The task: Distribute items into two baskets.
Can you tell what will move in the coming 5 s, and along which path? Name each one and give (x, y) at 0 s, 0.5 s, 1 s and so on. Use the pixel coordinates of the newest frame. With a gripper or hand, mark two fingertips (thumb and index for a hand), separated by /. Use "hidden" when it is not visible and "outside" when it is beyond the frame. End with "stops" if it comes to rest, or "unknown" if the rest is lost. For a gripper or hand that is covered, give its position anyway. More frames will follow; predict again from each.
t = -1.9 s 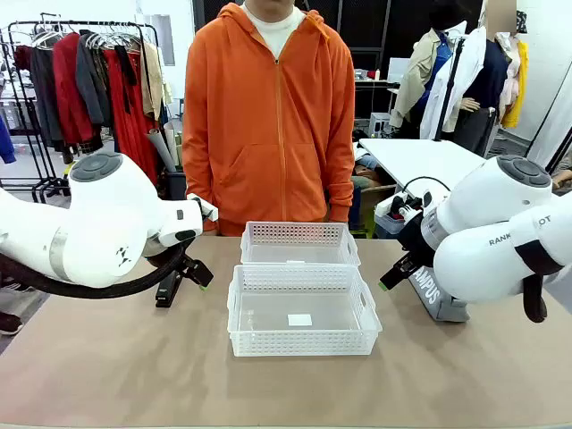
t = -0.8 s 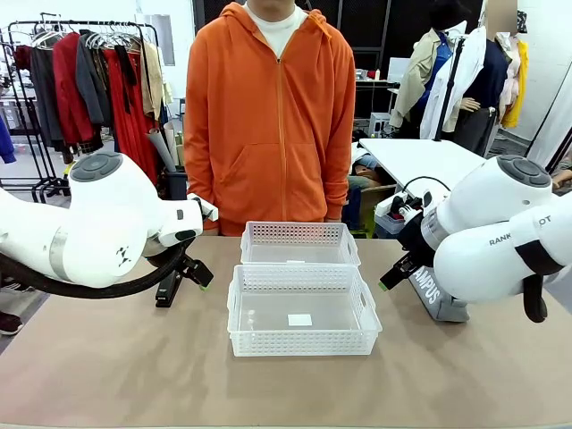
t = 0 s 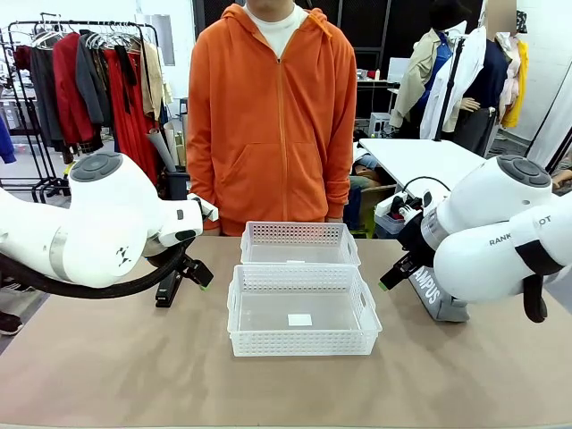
robot's left gripper: (205, 286)/(175, 269) (205, 286)/(175, 269) (208, 286)/(178, 269) (211, 274)/(181, 261) (209, 273)/(180, 260) (209, 273)/(179, 260) (206, 280)/(178, 270) (211, 233)/(183, 241) (214, 199)/(198, 225) stops
robot's right gripper: (409, 267)/(384, 286) (409, 267)/(384, 286) (409, 267)/(384, 286) (406, 263)/(378, 277) (404, 260)/(376, 273) (404, 261)/(376, 274) (399, 256)/(369, 265) (383, 233)/(357, 223) (385, 221)/(368, 198) (380, 224)/(362, 202) (372, 217)/(359, 184)

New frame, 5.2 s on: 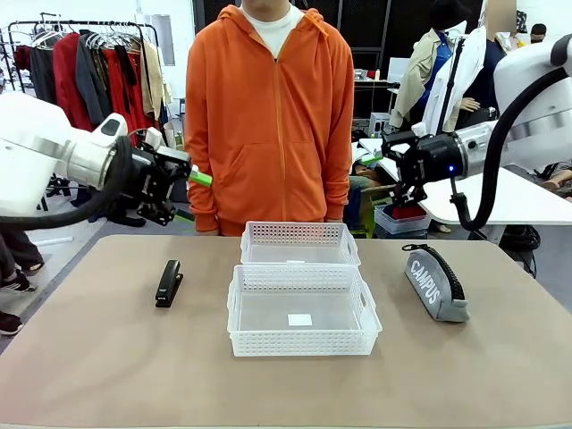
hand on the right: (326, 237)/(331, 249) (325, 237)/(330, 249) (325, 237)/(330, 249) (329, 234)/(335, 247) (346, 219)/(362, 233) (363, 205)/(388, 220) (375, 200)/(409, 218) (376, 208)/(414, 228) (373, 210)/(411, 229) (370, 208)/(408, 226) (366, 206)/(401, 225)
robot's left gripper: (211, 185)/(196, 218) (196, 135)/(190, 176) (190, 106)/(190, 150) (194, 101)/(196, 145) stops
robot's right gripper: (372, 201)/(362, 163) (377, 170)/(373, 128) (379, 145)/(378, 100) (381, 137)/(382, 91) (381, 138)/(382, 92) (381, 138)/(382, 92) (381, 138)/(382, 92) (381, 138)/(382, 92) (381, 138)/(382, 92) (385, 150)/(378, 107) (406, 162)/(382, 130)

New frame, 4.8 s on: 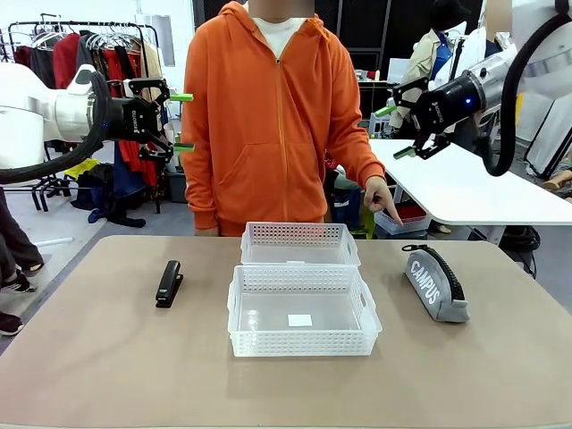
gray CAMPUS pencil case: (436, 284) (436, 284) (436, 284) (436, 284) (436, 284) (436, 284) (436, 284) (436, 284) (437, 285) (438, 275) (433, 238)
robot's right gripper: (395, 156)/(377, 118) (432, 176)/(398, 154) (462, 202)/(423, 192) (462, 202)/(423, 193) (467, 237)/(427, 235) (464, 262)/(427, 261) (464, 271)/(429, 271) (455, 276)/(427, 276) (444, 277)/(433, 277) (442, 269)/(438, 269) (436, 232)/(432, 232)

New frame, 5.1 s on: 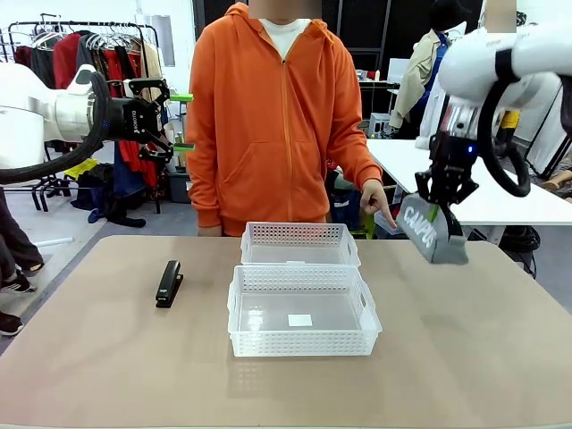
gray CAMPUS pencil case: (432, 230) (430, 180) (432, 155) (433, 151) stops
hand on the right: (363, 207)/(396, 228) (365, 205)/(399, 225) (365, 206)/(400, 225) (366, 208)/(400, 226) (365, 208)/(397, 225) (347, 213)/(367, 228) (324, 216)/(331, 232) (319, 200)/(331, 223) (316, 193)/(328, 221) (315, 189)/(325, 217) (317, 186)/(328, 214)
robot's right gripper: (436, 221)/(432, 221) (435, 167)/(431, 166) (439, 140)/(435, 139) (439, 142)/(435, 141) (439, 142)/(435, 141) (439, 142)/(435, 141) (439, 142)/(435, 141) (439, 142)/(435, 141) (439, 142)/(435, 141) (439, 142)/(435, 141) (434, 139)/(430, 138)

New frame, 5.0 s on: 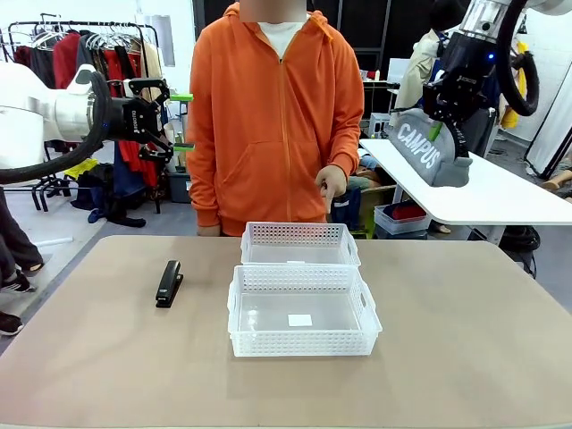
gray CAMPUS pencil case: (430, 148) (408, 132) (395, 133) (388, 137) (364, 149) (340, 162) (333, 166) stops
hand on the left: (218, 243)/(213, 256) (218, 243)/(213, 256) (219, 242)/(214, 255) (224, 236)/(218, 245) (245, 208)/(238, 194) (267, 179)/(258, 144) (276, 160)/(264, 118) (277, 137)/(263, 93) (272, 139)/(259, 98) (269, 132)/(254, 97) (266, 150)/(257, 136)
hand on the right: (317, 186)/(328, 214) (316, 185)/(328, 212) (317, 185)/(328, 212) (319, 189)/(330, 215) (324, 207)/(332, 227) (328, 225)/(334, 240) (325, 228)/(330, 242) stops
robot's right gripper: (434, 139)/(430, 138) (414, 126)/(412, 126) (401, 125)/(401, 126) (401, 127)/(401, 128) (374, 145)/(374, 146) (346, 157)/(347, 158) (340, 159)/(341, 160) stops

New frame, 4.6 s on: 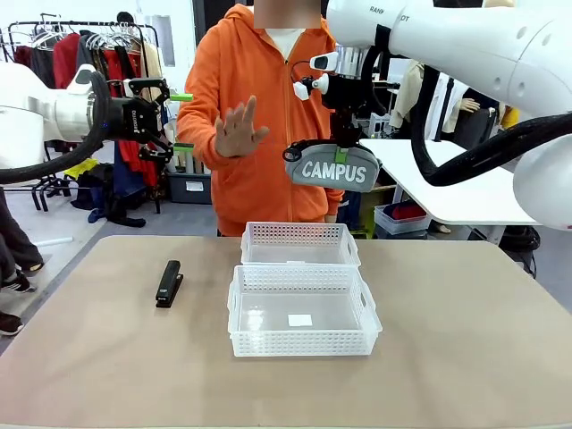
gray CAMPUS pencil case: (332, 166) (332, 166) (332, 166) (331, 168) (324, 188) (315, 217) (313, 226) (311, 234) (309, 243) (307, 251) (307, 255)
hand on the left: (268, 130)/(253, 97) (266, 156)/(258, 146) (263, 182)/(263, 196) (263, 197)/(266, 226) (262, 196)/(265, 225) (259, 194)/(261, 225) (258, 195)/(260, 225) stops
robot's right gripper: (339, 160)/(341, 161) (339, 160)/(341, 161) (339, 160)/(341, 161) (339, 160)/(341, 161) (331, 183)/(332, 184) (320, 214)/(321, 215) (315, 225)/(316, 226) (315, 231)/(315, 232) (310, 240)/(311, 241) (309, 242)/(310, 245) (308, 235)/(310, 245)

